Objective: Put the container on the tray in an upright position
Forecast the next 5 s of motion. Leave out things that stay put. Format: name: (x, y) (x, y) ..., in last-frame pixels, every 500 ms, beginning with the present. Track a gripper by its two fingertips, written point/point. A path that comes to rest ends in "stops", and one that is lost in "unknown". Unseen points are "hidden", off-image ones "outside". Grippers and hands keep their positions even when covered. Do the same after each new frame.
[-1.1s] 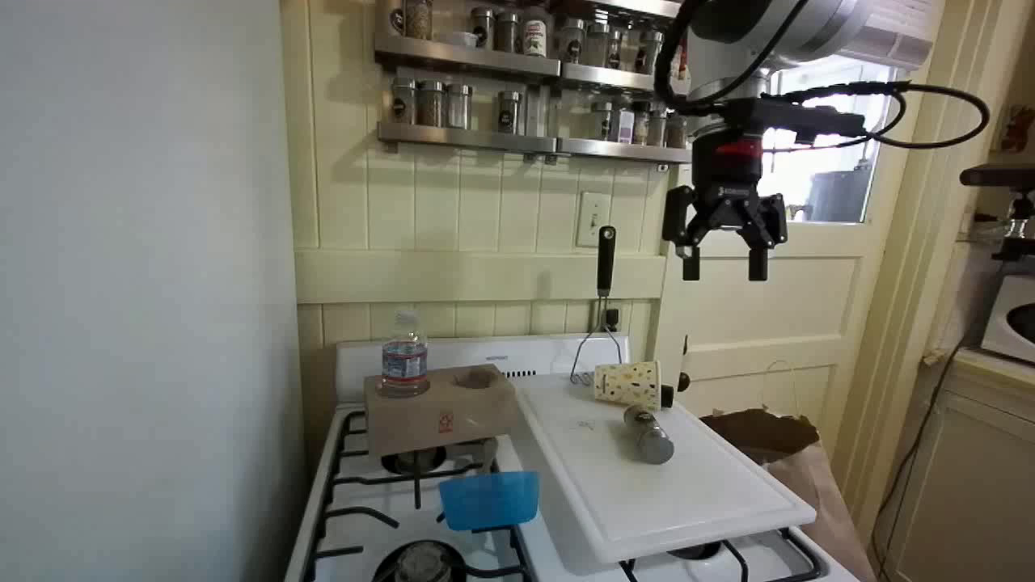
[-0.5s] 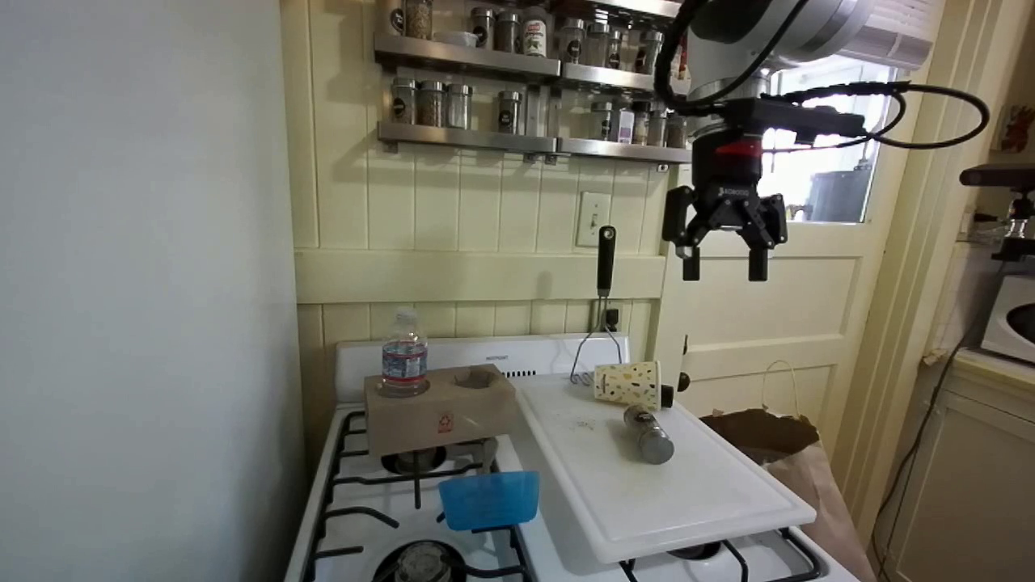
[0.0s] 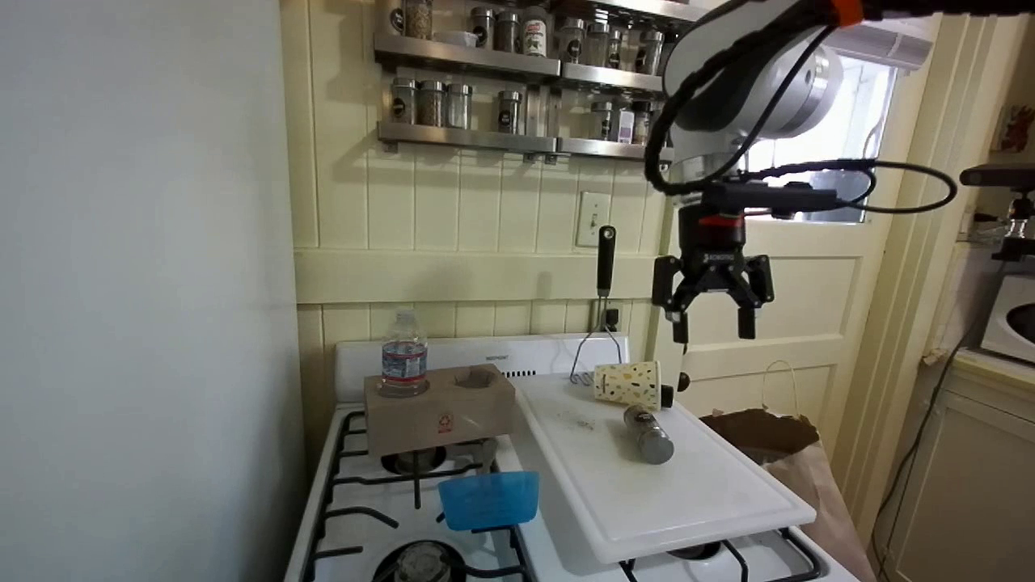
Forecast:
glass spice jar with silver lid: (649, 435) (649, 435) (649, 435) (649, 435) (649, 435) (649, 435) (649, 435) (647, 434) (633, 425) (603, 404) (585, 368)
gripper: (746, 339)/(686, 344) (715, 360)/(657, 369) (686, 389)/(627, 405) (673, 421)/(611, 432) (668, 412)/(606, 416) (680, 419)/(618, 419) (682, 441)/(622, 442) (667, 451)/(631, 452) (653, 446)/(621, 446) (618, 435)/(587, 426) (580, 383)/(551, 366)

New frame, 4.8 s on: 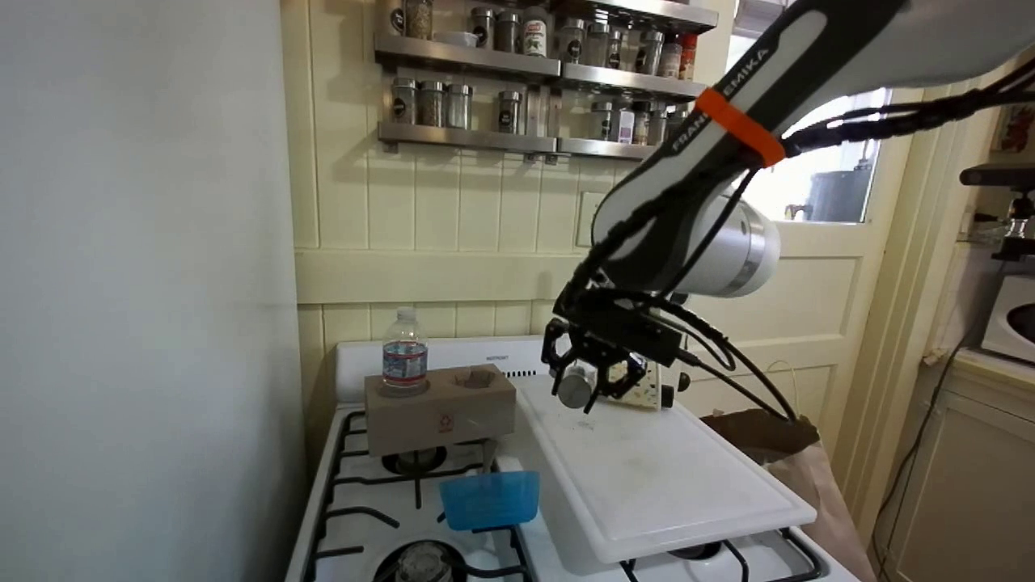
glass spice jar with silver lid: (577, 383) (596, 345) (619, 378) (639, 401) (658, 396) (675, 400) (671, 424) (667, 442) (665, 448) stops
gripper: (586, 412)/(556, 397) (599, 367)/(571, 347) (622, 405)/(598, 378) (642, 434)/(619, 405) (652, 423)/(630, 393) (676, 410)/(658, 384) (673, 423)/(657, 399) (668, 445)/(650, 421) (668, 445)/(651, 422) (675, 453)/(650, 423) (686, 451)/(651, 414)

